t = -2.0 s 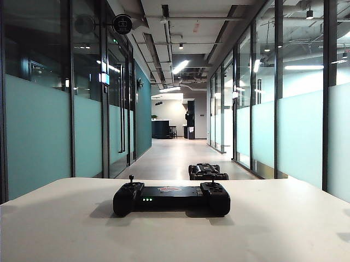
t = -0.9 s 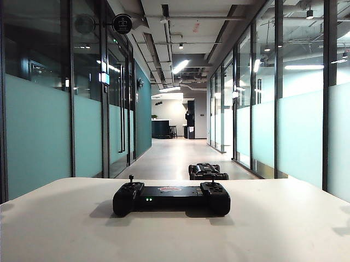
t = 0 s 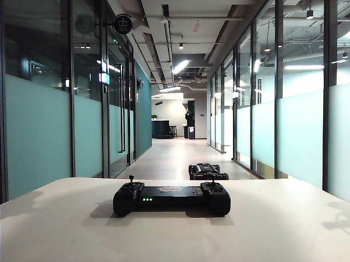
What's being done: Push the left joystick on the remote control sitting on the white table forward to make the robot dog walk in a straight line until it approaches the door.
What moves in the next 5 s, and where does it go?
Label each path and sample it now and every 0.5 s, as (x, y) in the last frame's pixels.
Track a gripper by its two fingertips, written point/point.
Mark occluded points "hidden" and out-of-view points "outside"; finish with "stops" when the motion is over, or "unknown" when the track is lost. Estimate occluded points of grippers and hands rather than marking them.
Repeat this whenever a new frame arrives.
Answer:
robot's left gripper: outside (3, 67)/(3, 67) (44, 82)/(44, 82) (55, 93)/(55, 93) (61, 100)/(61, 100) (75, 97)/(75, 97) (77, 99)/(77, 99) stops
robot's right gripper: outside outside (349, 63)/(349, 63) (331, 76)/(331, 76) (306, 94)/(307, 94) (279, 111)/(279, 111) (258, 132)/(258, 132) (244, 146)/(244, 146) (219, 168)/(237, 169) (210, 177)/(240, 177) (198, 185)/(227, 185)

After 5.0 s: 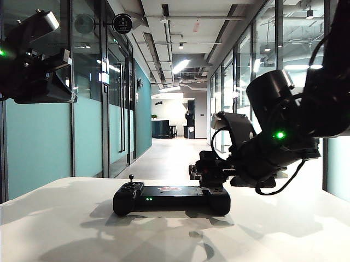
black remote control: (172, 198) (172, 198) (172, 198) (172, 198) (173, 198) (177, 198) (184, 196) (187, 195) stops
robot's left gripper: (77, 100)/(77, 100) (77, 100)/(77, 100) (77, 100)/(77, 100) (77, 100)/(77, 100) (77, 100)/(77, 100) (77, 100)/(77, 100) (79, 106)/(79, 106) (113, 123)/(113, 123) (133, 144)/(133, 144) (146, 166)/(146, 166) (154, 175)/(154, 175)
robot's right gripper: (199, 185)/(228, 185) (199, 198)/(228, 197) (200, 202)/(229, 202) (200, 208)/(225, 208) (199, 202)/(224, 202) (206, 202)/(221, 201) (218, 200)/(233, 200) (221, 198)/(237, 198) stops

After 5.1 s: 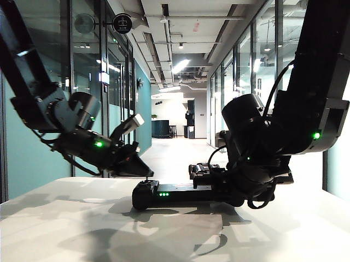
black robot dog: (207, 172) (206, 172) (205, 169) (201, 162) (198, 156) (195, 151) (194, 148) stops
robot's left gripper: (155, 175)/(155, 175) (157, 177)/(157, 177) (156, 176)/(156, 176) (156, 177)/(156, 177) (156, 177)/(156, 177) (157, 176)/(157, 176) (157, 145)/(157, 145) (142, 105)/(142, 105) (121, 73)/(121, 73) (117, 62)/(117, 62) (107, 46)/(107, 46)
robot's right gripper: (220, 197)/(236, 197) (220, 198)/(236, 197) (220, 198)/(236, 197) (220, 197)/(236, 197) (220, 197)/(236, 197) (220, 198)/(236, 197) (220, 198)/(236, 197) (220, 198)/(236, 197) (220, 198)/(236, 197) (218, 202)/(241, 201) (220, 195)/(243, 193)

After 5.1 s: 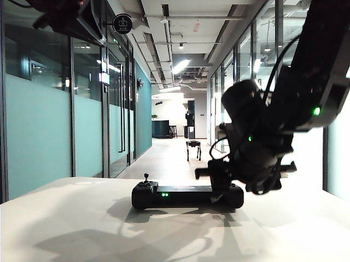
robot's left gripper: (106, 43)/(106, 43) (93, 29)/(93, 29) (62, 36)/(62, 36) (24, 45)/(24, 45) outside outside outside stops
robot's right gripper: (220, 192)/(243, 191) (233, 178)/(238, 178) (243, 159)/(243, 159) (239, 139)/(239, 139) (255, 125)/(255, 125) (266, 116)/(266, 116) (286, 116)/(286, 116) (306, 112)/(307, 112) (338, 111)/(338, 111) outside outside

